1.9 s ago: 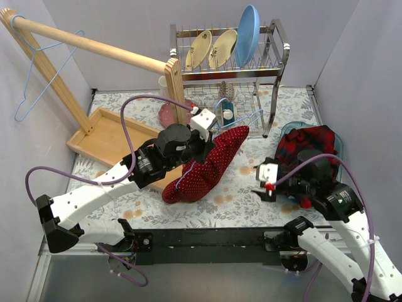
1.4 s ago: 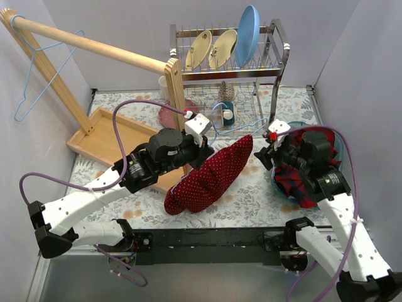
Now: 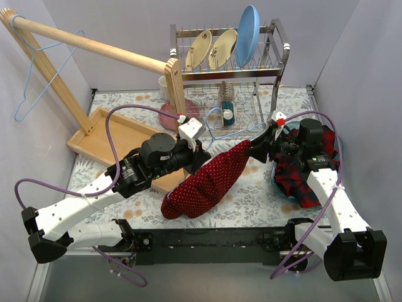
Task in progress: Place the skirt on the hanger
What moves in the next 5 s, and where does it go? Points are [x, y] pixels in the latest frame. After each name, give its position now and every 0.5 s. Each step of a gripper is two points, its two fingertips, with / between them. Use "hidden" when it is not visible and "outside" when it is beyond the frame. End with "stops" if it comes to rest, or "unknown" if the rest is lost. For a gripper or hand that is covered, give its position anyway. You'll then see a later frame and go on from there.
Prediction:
red polka-dot skirt: [207, 181] [211, 179] [220, 175] [231, 167] [230, 165] [221, 174] [212, 182] [203, 194] [187, 200] [163, 200] [132, 193]
light blue wire hanger: [214, 150] [213, 148] [213, 147] [215, 146] [214, 145] [214, 153] [214, 161] [208, 171] [185, 180] [156, 180] [120, 176]
robot's left gripper: [210, 155]/[211, 155] [210, 154]/[211, 154] [203, 150]/[204, 150] [202, 151]/[203, 151] [204, 144]/[205, 144] [210, 149]/[211, 150] [212, 156]/[213, 157] [207, 173]/[208, 174] [181, 182]/[181, 183] [148, 177]/[149, 178] [111, 174]/[111, 175]
robot's right gripper: [244, 151]/[248, 143] [246, 147]/[246, 147] [264, 139]/[264, 139] [275, 132]/[275, 132] [275, 149]/[280, 145] [271, 152]/[280, 139] [258, 155]/[264, 137] [245, 164]/[248, 144] [264, 136]/[280, 117] [267, 141]/[284, 129] [267, 143]/[284, 131]

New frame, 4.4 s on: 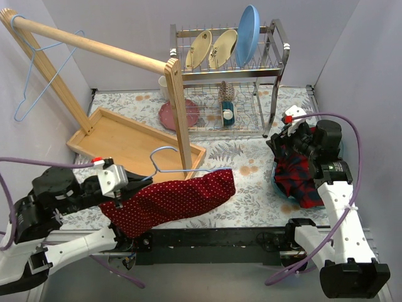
red polka-dot skirt: [168, 201] [135, 194] [122, 188] [115, 176] [114, 155] [110, 150] [113, 148] [120, 149] [128, 151] [145, 157] [155, 158]
light blue wire hanger: [161, 180] [123, 177] [106, 168] [97, 153] [89, 132] [88, 124] [93, 121] [103, 121] [116, 123] [136, 127] [149, 128]
robot's left gripper: [153, 178]/[154, 180] [116, 174]/[116, 176] [100, 171]/[101, 172] [94, 155]/[95, 156] [86, 136]/[87, 137] [78, 123]/[80, 123] [90, 122]/[92, 122] [99, 123]/[101, 124] [109, 125]/[111, 126] [130, 129]/[131, 130] [144, 131]/[146, 132]

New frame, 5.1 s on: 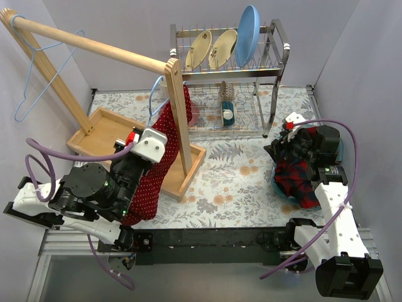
red polka-dot skirt: [156, 157] [162, 145] [119, 135] [140, 143] [145, 138] [150, 134] [145, 117] [122, 108] [114, 110] [111, 115] [116, 118]
light blue wire hanger: [151, 127] [154, 116] [111, 101] [127, 106] [137, 98] [136, 96] [129, 85] [103, 77] [93, 77] [89, 78] [94, 79]
robot's left gripper: [144, 129]/[146, 130] [146, 115]/[147, 116] [109, 106]/[111, 106] [129, 110]/[131, 110] [136, 98]/[138, 98] [133, 101]/[135, 101] [124, 90]/[125, 90] [100, 86]/[102, 86] [92, 80]/[93, 80] [89, 89]/[94, 87] [76, 97]/[100, 90]
robot's right gripper: [265, 146]/[280, 133] [265, 146]/[280, 133] [263, 147]/[278, 134] [263, 147]/[278, 134] [263, 147]/[278, 134] [263, 147]/[278, 134] [263, 148]/[277, 135] [261, 151]/[274, 137] stops

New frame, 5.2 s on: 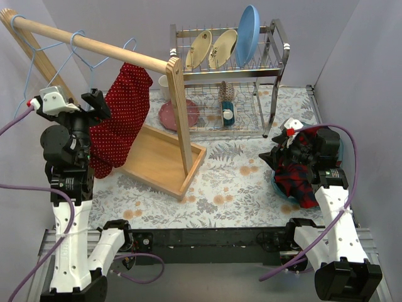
red polka-dot skirt: [117, 119] [108, 113] [122, 114] [113, 110] [119, 113] [116, 110] [114, 108] [115, 109] [118, 105] [118, 109] [113, 113]
light blue wire hanger: [43, 67] [43, 67] [43, 67] [43, 67] [43, 67] [43, 67] [43, 67] [44, 64] [46, 55] [42, 46] [39, 56]
robot's left gripper: [72, 98]/[99, 91] [57, 84]/[91, 75] [49, 70]/[85, 58] [8, 80]/[39, 57] [17, 89]/[43, 72] [27, 85]/[51, 77] [23, 79]/[47, 72] [19, 75]/[35, 69] [28, 75]/[32, 73] [26, 71]/[27, 71] [22, 78]/[24, 77]
robot's right gripper: [259, 153]/[272, 139] [259, 154]/[271, 139] [258, 154]/[270, 140] [256, 158]/[267, 144] [255, 162]/[264, 149] [254, 164]/[261, 152] [253, 166]/[259, 155] [252, 169]/[256, 157] stops

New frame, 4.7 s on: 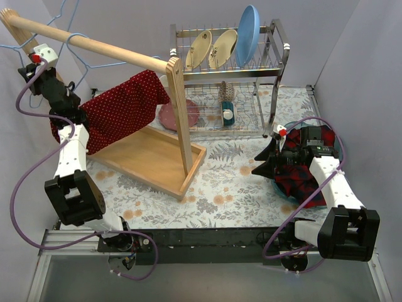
light blue wire hanger: [38, 48] [40, 67] [41, 97] [32, 107] [25, 104] [30, 83] [88, 90] [139, 135] [181, 166] [220, 176] [241, 181]
robot's left gripper: [19, 69]/[21, 69] [22, 84]/[23, 84] [34, 116]/[35, 116] [27, 138]/[28, 137] [13, 135]/[14, 134] [17, 99]/[19, 98] [100, 77]/[102, 78] [151, 142]/[152, 143] [189, 166]/[190, 168] [224, 184]/[225, 185] [219, 173]/[220, 174]
robot's right gripper: [251, 171]/[254, 158] [252, 170]/[255, 157] [252, 172]/[254, 158] [252, 172]/[254, 158] [252, 172]/[254, 158] [252, 170]/[256, 156] [262, 143]/[270, 125] [265, 133]/[275, 115] [265, 133]/[275, 117] [274, 128]/[290, 116] [265, 145]/[277, 130]

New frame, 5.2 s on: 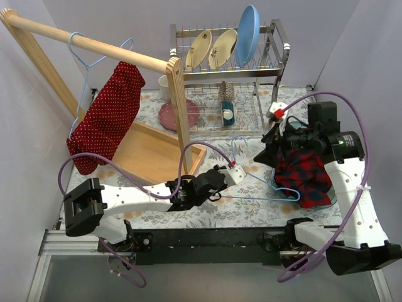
light blue wire hanger: [242, 181] [246, 175] [245, 176] [241, 182] [237, 187] [229, 183] [217, 177] [207, 171] [202, 167] [200, 165] [194, 159]
red and dark plaid garment: [305, 166] [305, 166] [305, 166] [305, 166] [305, 166] [305, 166] [305, 166] [305, 166] [305, 166] [303, 163] [294, 146]
robot's left gripper: [220, 173]/[221, 174] [223, 167]/[224, 168] [221, 168]/[229, 180] [208, 178]/[215, 201] [214, 195]/[215, 213] [215, 203]/[215, 204] [202, 193]/[202, 194] [192, 186]/[192, 186] [187, 185]/[188, 186] [187, 184]/[188, 185] [183, 181]/[184, 182]
robot's right gripper: [254, 158]/[261, 140] [249, 178]/[254, 164] [251, 173]/[251, 173] [248, 180]/[248, 180] [244, 183]/[244, 183] [242, 186]/[242, 186] [253, 172]/[258, 149] [282, 156]/[301, 145] [274, 158]/[288, 154] [285, 150]/[285, 150] [306, 86]/[306, 86]

